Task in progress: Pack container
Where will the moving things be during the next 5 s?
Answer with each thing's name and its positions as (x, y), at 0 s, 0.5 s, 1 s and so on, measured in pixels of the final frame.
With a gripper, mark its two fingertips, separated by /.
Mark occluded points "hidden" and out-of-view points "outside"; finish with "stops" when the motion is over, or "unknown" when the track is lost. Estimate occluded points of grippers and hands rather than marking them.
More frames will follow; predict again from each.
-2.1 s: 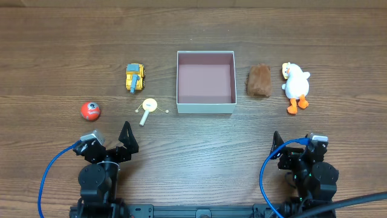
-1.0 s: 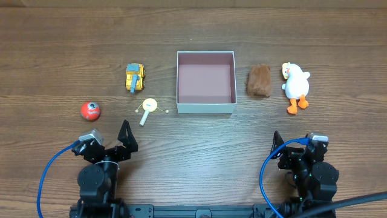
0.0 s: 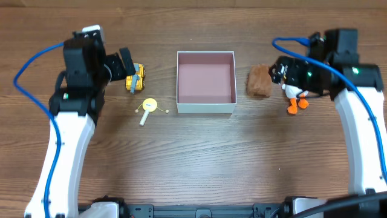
brown plush toy: (259, 81) (259, 81) (261, 81) (240, 75) (205, 71) (196, 79) (194, 82) stops
white plush duck: (296, 87) (296, 87) (296, 87) (296, 87) (296, 87) (296, 87) (296, 87) (296, 87) (294, 87) (286, 77) (248, 65)
robot's left gripper: (96, 59)/(128, 52) (104, 62)/(135, 56) (105, 70)/(135, 64) stops
robot's right gripper: (270, 71)/(298, 78) (248, 69)/(276, 71) (259, 80)/(263, 81) (256, 54)/(259, 55) (204, 72)/(207, 72) (186, 78)/(201, 77) (188, 69)/(214, 66) (300, 58)/(328, 70) (289, 82)/(303, 87) (294, 85)/(295, 86) (229, 61)/(230, 61)

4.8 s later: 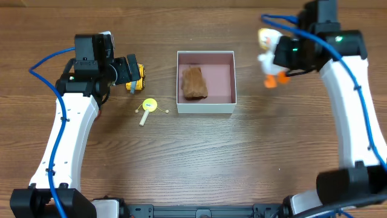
white plush duck: (274, 58) (218, 73) (218, 83) stops
yellow toy truck: (135, 78) (135, 78) (135, 78) (135, 78) (135, 77) (135, 76) (134, 75) (134, 74) (138, 76) (177, 75) (202, 78)
robot's left gripper: (105, 71)/(136, 65) (105, 71)/(136, 65) (105, 71)/(136, 65) (106, 71)/(136, 65) (118, 79)/(141, 76) (121, 76)/(140, 76) (124, 71)/(145, 72) (126, 68)/(141, 70) (128, 70)/(138, 71) (171, 44)/(181, 51) (205, 80)/(206, 91)
robot's right gripper: (275, 57)/(276, 57) (221, 71)/(222, 71) (214, 75)/(232, 75) (260, 39)/(294, 47) (318, 49)/(344, 70) (316, 52)/(342, 73) (315, 55)/(342, 76) (315, 57)/(341, 78) (314, 58)/(341, 80) stops

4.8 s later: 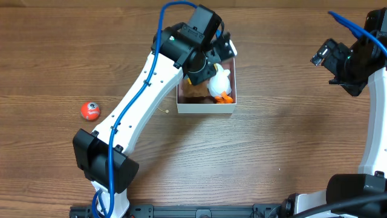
yellow toy truck: (200, 74) (205, 83) (211, 93) (211, 100) (209, 104) stops
red ball: (90, 111) (90, 111) (90, 111) (90, 111) (90, 111) (90, 111) (90, 111) hidden (92, 112) (148, 72) (187, 77)
robot's left gripper: (201, 62)/(206, 73) (211, 88)/(210, 99) (212, 88)/(214, 98) (210, 89)/(213, 108) (209, 76)/(216, 96) (120, 85)/(132, 85) (69, 111)/(102, 105) (77, 116)/(105, 109) (88, 110)/(97, 108) (115, 63)/(121, 64) (204, 76)/(209, 80)

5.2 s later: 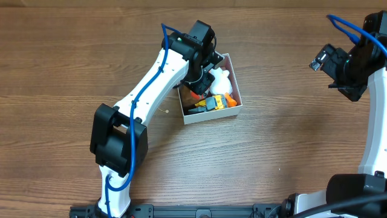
brown plush toy: (191, 88) hidden hidden hidden (189, 81) stops
red ball: (197, 91) (189, 103) stops
yellow rattle drum: (149, 109) (149, 109) (149, 109) (149, 109) (149, 109) (149, 109) (149, 109) (149, 109) (148, 106) (158, 67) (212, 65)
robot's left gripper: (199, 87)/(204, 90) (185, 92)/(204, 105) (196, 87)/(196, 88) (192, 109)/(193, 110) (186, 82)/(201, 92) (132, 81)/(148, 83) (126, 95)/(149, 98) (139, 113)/(153, 117) (145, 119)/(147, 120) (150, 69)/(152, 70) (212, 83)/(214, 83)

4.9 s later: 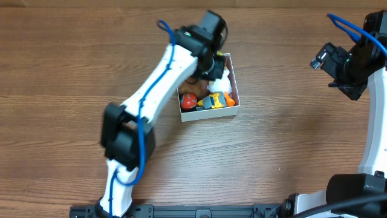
yellow rattle drum: (213, 62) (207, 78) (205, 82) stops
robot's left gripper: (212, 75)/(214, 75) (203, 87)/(217, 87) (146, 48)/(184, 53) (54, 62)/(96, 52) (54, 62)/(97, 52) (54, 62)/(97, 52) (54, 62)/(96, 52) (54, 62)/(96, 52) (54, 62)/(96, 52) (54, 62)/(96, 52) (47, 35)/(90, 22)
robot's right gripper: (313, 65)/(339, 86) (313, 65)/(339, 86) (313, 64)/(340, 84) (298, 50)/(333, 60) (295, 52)/(329, 62) (296, 60)/(332, 64) (276, 121)/(306, 122) (278, 125)/(310, 125) stops

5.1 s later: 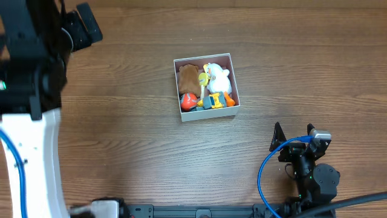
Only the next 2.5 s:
robot's left gripper: (44, 28)/(87, 14) (70, 99)/(105, 86) (87, 131)/(117, 120) stops

